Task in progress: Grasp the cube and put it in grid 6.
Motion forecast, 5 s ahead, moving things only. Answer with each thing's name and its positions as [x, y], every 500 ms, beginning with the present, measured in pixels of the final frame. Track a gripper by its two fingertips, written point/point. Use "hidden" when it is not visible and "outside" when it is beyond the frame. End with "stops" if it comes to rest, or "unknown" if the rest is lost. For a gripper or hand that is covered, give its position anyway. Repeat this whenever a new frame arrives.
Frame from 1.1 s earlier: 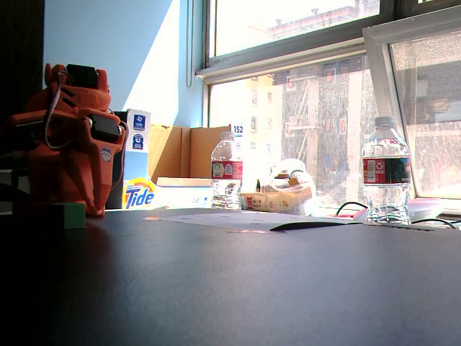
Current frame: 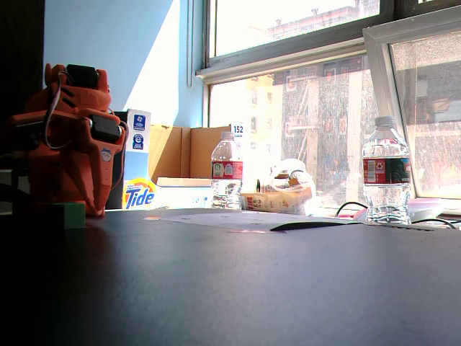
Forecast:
green cube: [68, 216] [68, 216] [68, 216] [68, 216] [68, 216] [68, 216] [68, 216] [67, 216] [72, 208] [110, 186] [186, 160]
orange robot gripper: [95, 214]/[100, 214] [95, 214]/[100, 214] [95, 214]/[100, 214] [97, 197]/[105, 190] [83, 190]/[102, 184] [68, 191]/[95, 187] [59, 201]/[84, 201] [58, 210]/[76, 213] [63, 208]/[76, 213] [101, 185]/[117, 191] [175, 158]/[198, 165]

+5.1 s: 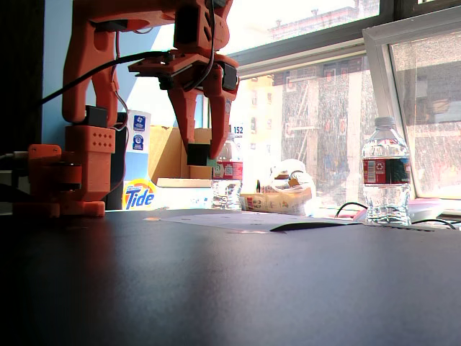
green cube: [202, 155] [217, 184] [220, 208] [222, 210] stops
orange robot gripper: [190, 153]/[214, 159] [206, 182]/[229, 188] [210, 206]/[232, 213] [207, 206]/[244, 213] [193, 173]/[230, 178] [153, 116]/[159, 114] [117, 142]/[122, 138] [109, 181]/[113, 177] [104, 203]/[109, 199] [101, 219]/[105, 216] [102, 215]/[106, 211]

